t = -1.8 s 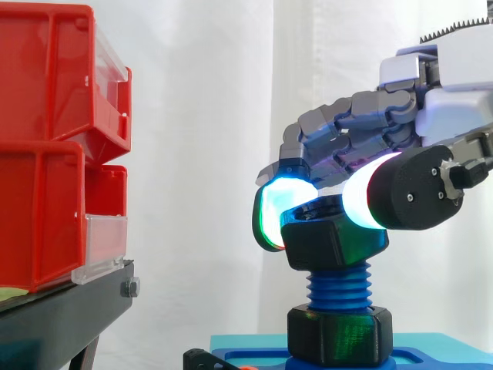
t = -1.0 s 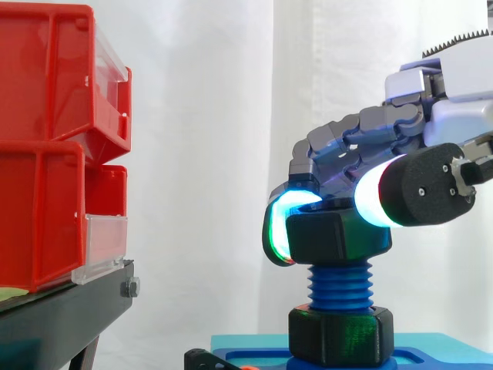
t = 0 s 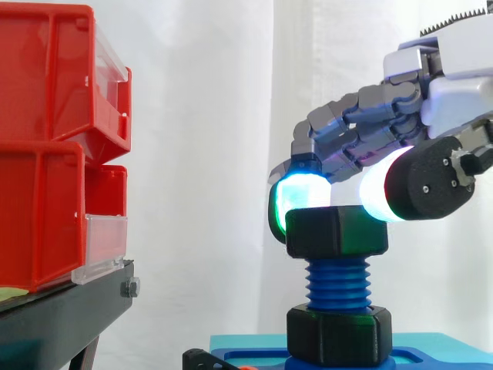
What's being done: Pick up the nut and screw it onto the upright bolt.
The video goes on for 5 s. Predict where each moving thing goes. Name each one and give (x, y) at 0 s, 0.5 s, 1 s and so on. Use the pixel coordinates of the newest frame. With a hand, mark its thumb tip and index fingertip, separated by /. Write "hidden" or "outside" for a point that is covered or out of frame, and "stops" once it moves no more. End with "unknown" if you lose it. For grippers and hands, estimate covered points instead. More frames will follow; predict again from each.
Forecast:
five-fingered robot hand: (364, 200)/(297, 234) (345, 161)/(277, 222) (326, 114)/(258, 209) (312, 22)/(240, 190) (319, 18)/(253, 200) (328, 45)/(258, 220) (329, 58)/(263, 226) (331, 93)/(277, 237) (336, 140)/(304, 252) (329, 119)/(305, 242) (319, 77)/(260, 213)

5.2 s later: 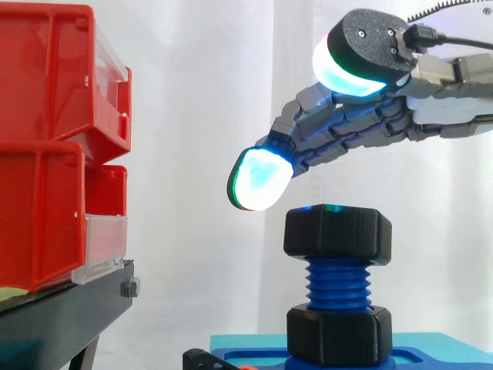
five-fingered robot hand: (316, 62)/(251, 204) (317, 42)/(270, 206) (329, 69)/(307, 216) (327, 72)/(291, 209) (324, 76)/(275, 202) (322, 79)/(259, 195) (323, 44)/(245, 185) (327, 28)/(239, 187) (334, 56)/(260, 214) (332, 69)/(271, 220) (328, 86)/(283, 225)

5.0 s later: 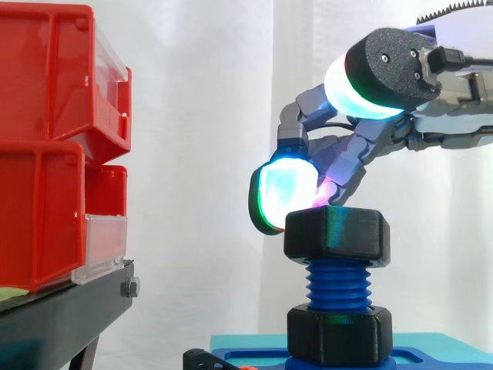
five-fingered robot hand: (328, 86)/(283, 225) (330, 117)/(305, 229) (328, 119)/(293, 219) (321, 80)/(246, 185) (325, 62)/(233, 171) (340, 80)/(233, 194) (345, 92)/(238, 205) (346, 102)/(245, 214) (348, 108)/(252, 221) (352, 113)/(260, 227) (355, 102)/(258, 222)

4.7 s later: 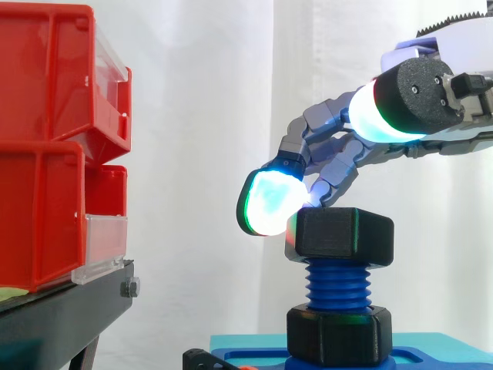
five-fingered robot hand: (353, 115)/(263, 229) (356, 93)/(255, 217) (359, 92)/(255, 219) (362, 99)/(261, 224) (362, 119)/(286, 234) (361, 143)/(315, 245) (357, 113)/(284, 220) (360, 67)/(264, 192) (362, 58)/(254, 194) (362, 72)/(253, 203) (364, 92)/(256, 218)

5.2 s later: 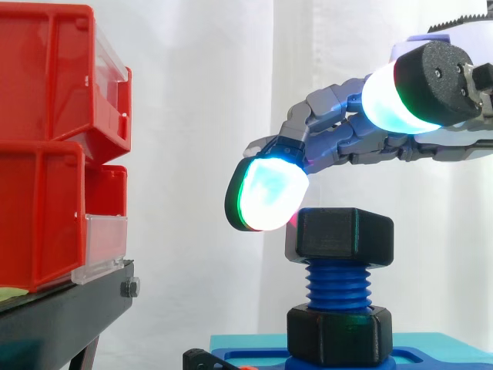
five-fingered robot hand: (366, 100)/(258, 224) (363, 129)/(280, 237) (360, 160)/(324, 247) (360, 175)/(312, 257) (363, 152)/(270, 234) (369, 79)/(240, 193) (367, 52)/(230, 185) (363, 51)/(228, 189) (364, 68)/(229, 202) (376, 107)/(236, 228) (372, 111)/(247, 234)

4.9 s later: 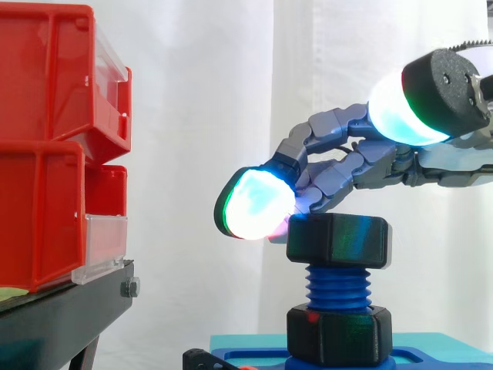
five-fingered robot hand: (372, 109)/(243, 232) (370, 122)/(266, 243) (368, 136)/(290, 253) (351, 99)/(273, 215) (342, 49)/(232, 162) (355, 70)/(238, 190) (350, 117)/(233, 235) (347, 127)/(257, 250) (343, 135)/(274, 253) (341, 143)/(297, 253) (327, 99)/(300, 208)

